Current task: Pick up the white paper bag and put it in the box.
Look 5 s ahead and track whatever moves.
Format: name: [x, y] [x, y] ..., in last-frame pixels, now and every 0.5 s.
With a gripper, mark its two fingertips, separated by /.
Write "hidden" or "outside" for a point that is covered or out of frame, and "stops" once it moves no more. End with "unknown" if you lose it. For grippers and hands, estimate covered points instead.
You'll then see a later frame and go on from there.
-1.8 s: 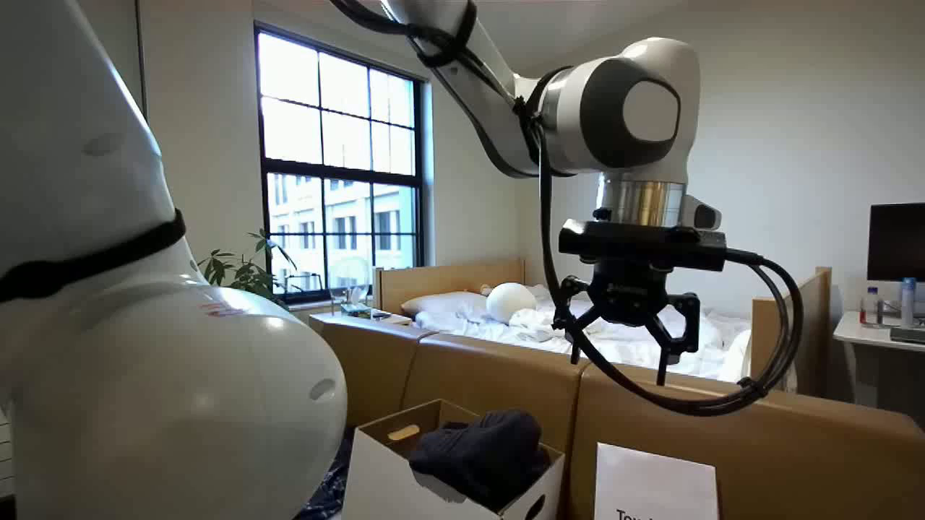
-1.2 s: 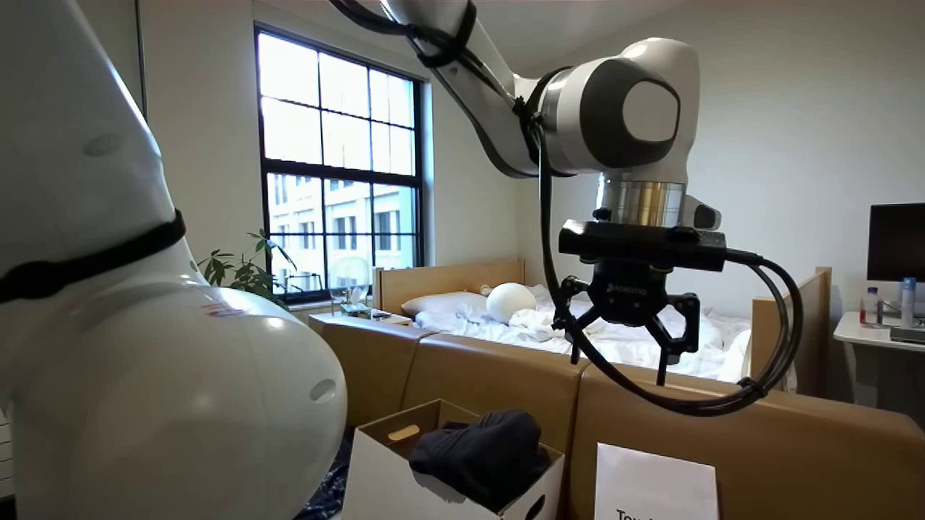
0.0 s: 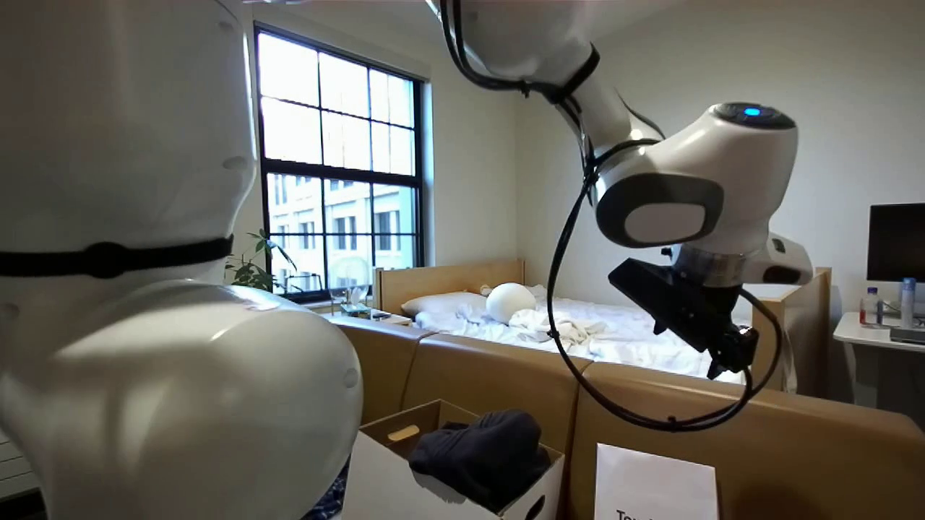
gripper: [711, 374]/[661, 334] [688, 389]/[645, 351] [683, 386]/[641, 350] [644, 373]/[607, 353] [666, 405]/[637, 382] [678, 449]/[656, 419] [693, 488]/[675, 454] [696, 494]/[679, 458] [698, 501]/[680, 465] outside/[698, 498] outside/[695, 503]

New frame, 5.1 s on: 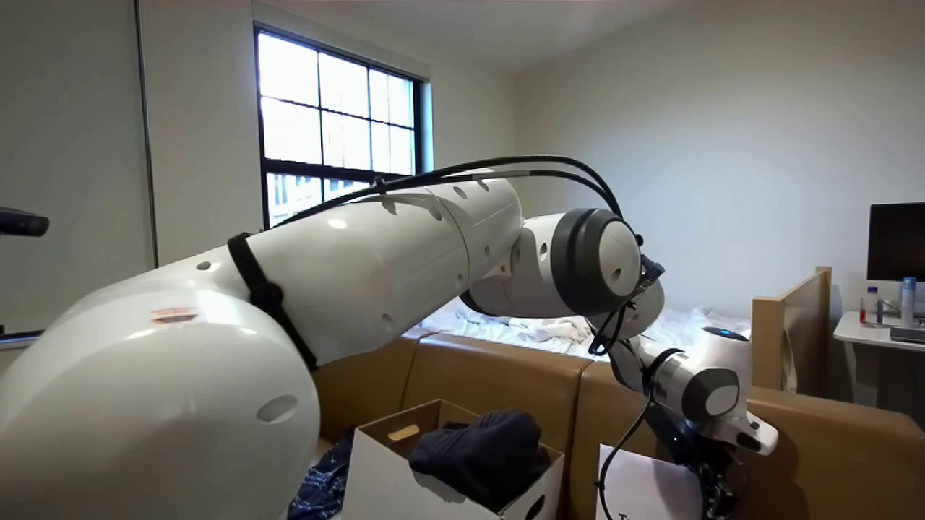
white paper bag: [652, 513] [649, 511] [646, 508] [645, 501] [638, 477] [611, 467] [567, 498] [552, 510] stops
gripper: outside/[695, 504] [702, 516]/[699, 513] [694, 506]/[691, 503] [675, 466]/[672, 464] [661, 404]/[657, 403] [610, 315]/[606, 315] [515, 253]/[512, 253] [539, 268]/[534, 268] [614, 326]/[583, 319] [636, 420]/[578, 396] [602, 501]/[546, 476]

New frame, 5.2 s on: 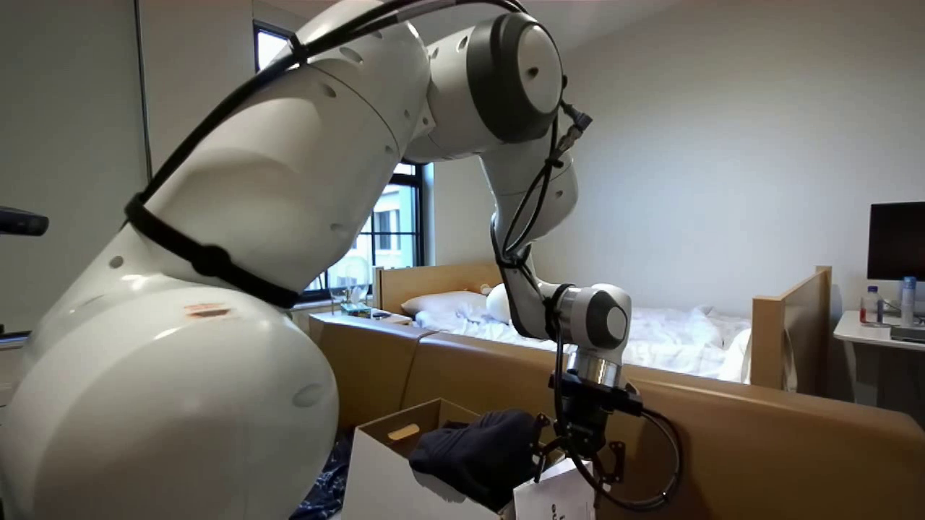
gripper: [594, 507]/[540, 485] [571, 519]/[518, 494] [546, 518]/[496, 495] [554, 508]/[509, 488] [579, 514]/[537, 491] [610, 516]/[568, 490] outside/[555, 494] [582, 515]/[545, 492] [586, 517]/[568, 505] [556, 519]/[548, 513] [569, 516]/[561, 510]

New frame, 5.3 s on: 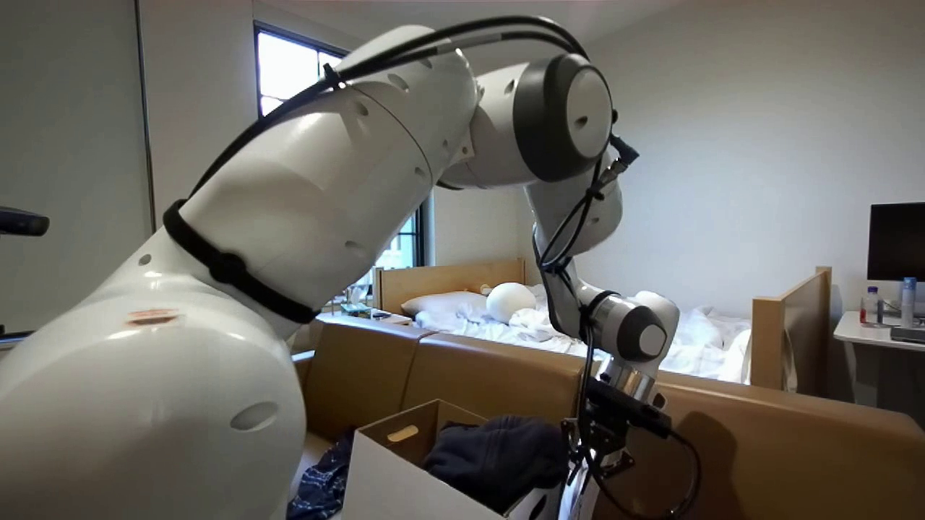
white paper bag: [574, 506] [550, 451] [526, 396] [505, 362] [491, 396] [462, 394] [445, 395] [448, 409] [459, 433] [469, 446] [474, 455]
gripper: [580, 493]/[572, 488] [585, 425]/[576, 421] [531, 341]/[523, 340] [493, 327]/[485, 328] [479, 366]/[471, 368] [454, 358]/[447, 360] [440, 360]/[434, 361] [454, 375]/[448, 376] [470, 406]/[464, 405] [493, 428]/[487, 427] [508, 442]/[502, 441]

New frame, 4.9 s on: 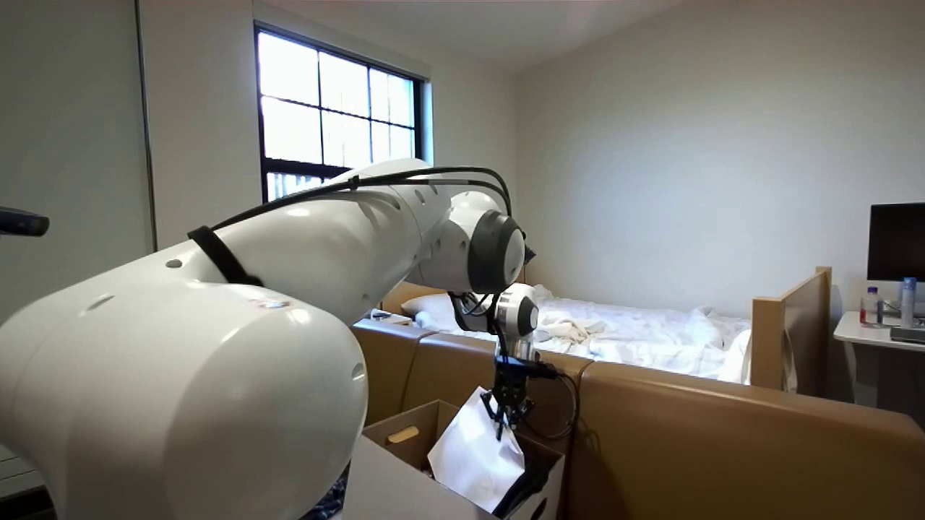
white paper bag: [476, 456] [464, 453] [439, 450] [433, 452] [441, 449] stops
gripper: [507, 441]/[500, 440] [490, 435]/[484, 434] [443, 429]/[437, 429] [429, 438]/[422, 437] [451, 430]/[432, 429] [461, 421]/[427, 423] [459, 371]/[423, 374] [516, 309]/[477, 312] [624, 273]/[570, 283] [660, 282]/[596, 292] [659, 294]/[596, 302]

